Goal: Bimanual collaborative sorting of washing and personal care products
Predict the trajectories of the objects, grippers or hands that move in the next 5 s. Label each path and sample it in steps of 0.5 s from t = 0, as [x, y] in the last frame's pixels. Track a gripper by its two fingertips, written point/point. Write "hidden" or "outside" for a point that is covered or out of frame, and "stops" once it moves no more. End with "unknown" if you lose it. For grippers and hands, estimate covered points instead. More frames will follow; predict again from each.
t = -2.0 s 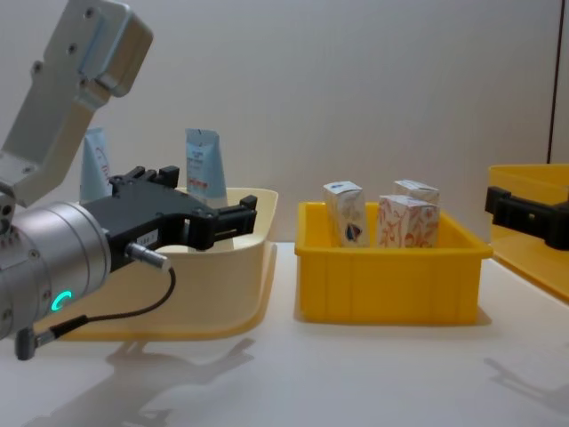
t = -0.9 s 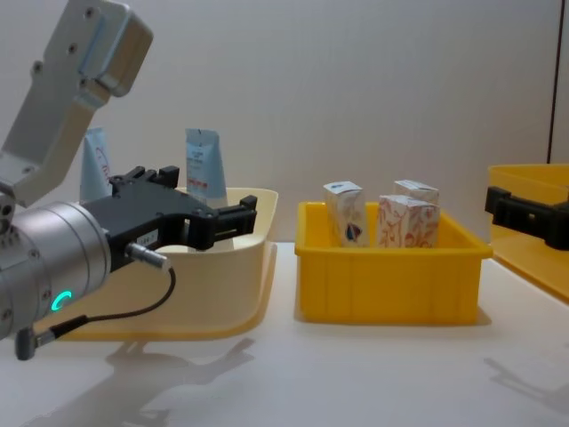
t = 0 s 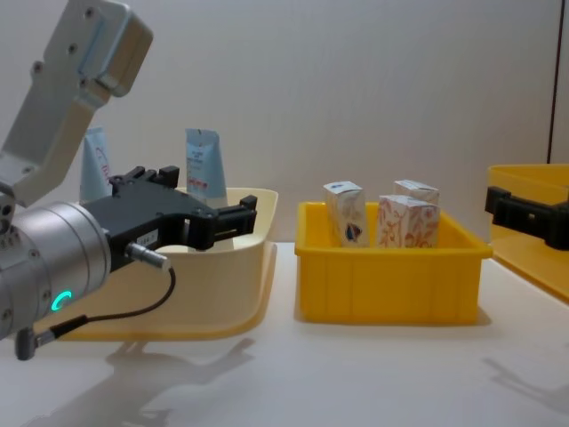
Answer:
blue and white cosmetic tube: [208, 205] [208, 205] [208, 205] [208, 205] [208, 205] [208, 205] [211, 204] [214, 203] [230, 174] [256, 126] [281, 78]
left gripper: [171, 179]/[250, 212] [167, 176]/[246, 206] [171, 179]/[248, 201] [173, 181]/[248, 202] [182, 184]/[255, 203] [182, 189]/[252, 204] [191, 192]/[242, 202] [199, 195]/[232, 200] [218, 165]/[243, 167] [243, 114]/[268, 114] [269, 62]/[293, 61]

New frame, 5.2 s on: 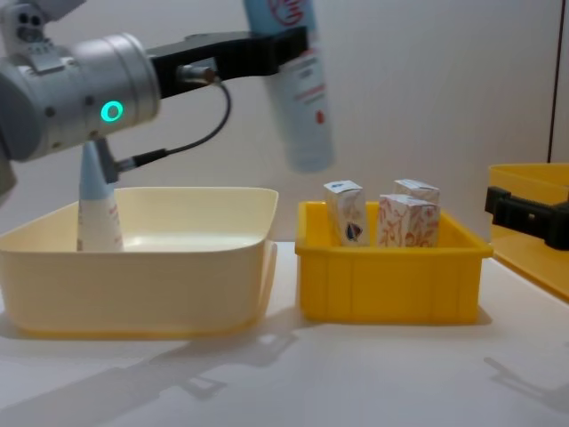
blue and white cosmetic tube: [292, 59] [370, 62] [400, 70] [406, 75] [410, 79] stops
left gripper: [279, 41]/[303, 39] [361, 41]/[383, 37] [393, 48]/[414, 45] [400, 54]/[421, 51] [405, 57]/[426, 55] [406, 58]/[427, 55] [406, 58]/[428, 55] [406, 58]/[428, 55] [406, 58]/[428, 55] [401, 58]/[434, 55] [395, 57]/[439, 55]
right gripper: [491, 200]/[567, 193] [491, 200]/[567, 193] [491, 200]/[567, 193] [481, 196]/[563, 187] [453, 186]/[532, 174] [403, 166]/[476, 151] [375, 153]/[448, 138] [369, 150]/[443, 134] [376, 156]/[451, 139] [381, 155]/[441, 141] [385, 155]/[431, 143]

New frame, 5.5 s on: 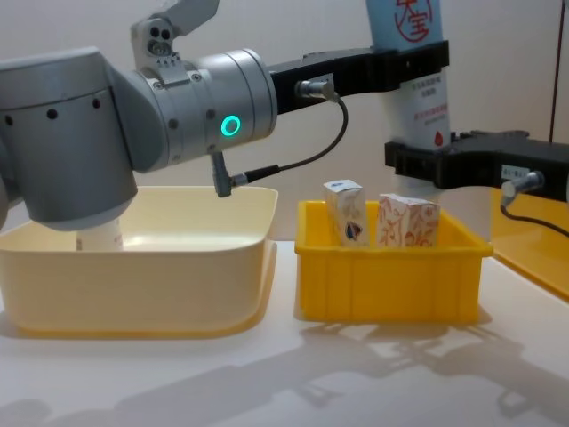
blue and white cosmetic tube: [413, 80] [473, 77] hidden hidden hidden hidden hidden hidden hidden hidden hidden
left gripper: [389, 57]/[445, 54] [379, 56]/[452, 54] [375, 56]/[454, 53] [375, 56]/[454, 53] [375, 56]/[454, 53] [375, 56]/[454, 53] [375, 56]/[454, 53] [375, 56]/[454, 53] [375, 56]/[454, 53] [356, 71]/[435, 72] [324, 96]/[402, 103]
right gripper: [389, 155]/[421, 145] [451, 150]/[485, 141] outside outside outside outside outside outside outside outside outside

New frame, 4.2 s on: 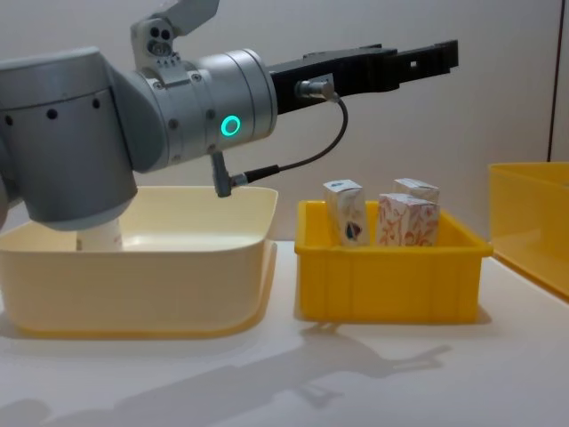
left gripper: [375, 56]/[454, 53] [343, 81]/[422, 85] [312, 106]/[389, 116] [270, 136]/[347, 153] [193, 173]/[271, 201] [171, 179]/[250, 212] stops
right gripper: outside outside outside outside [501, 187]/[567, 181] [491, 200]/[567, 193] [491, 200]/[567, 193] [491, 200]/[567, 193] [486, 200]/[567, 192] [466, 197]/[544, 190] [427, 193]/[501, 186]

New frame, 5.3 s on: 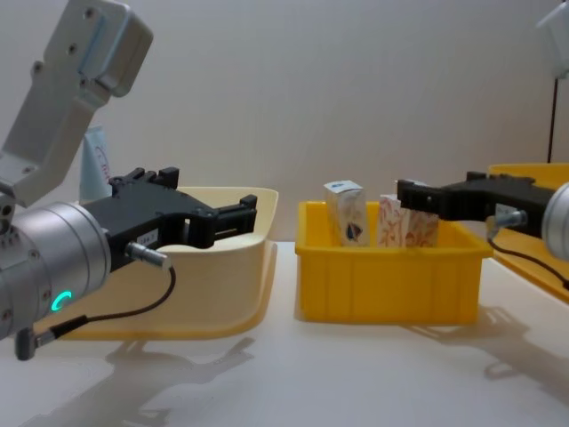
white box with orange floral pattern: [406, 244] [406, 244] [406, 240] [404, 230] [414, 207] [472, 133] [507, 88] hidden hidden hidden hidden
right gripper: [401, 191]/[471, 183] [382, 207]/[448, 198] [372, 213]/[431, 205] [377, 205]/[422, 199] [394, 182]/[427, 178] [455, 103]/[490, 100] [492, 56]/[528, 52] outside outside outside outside

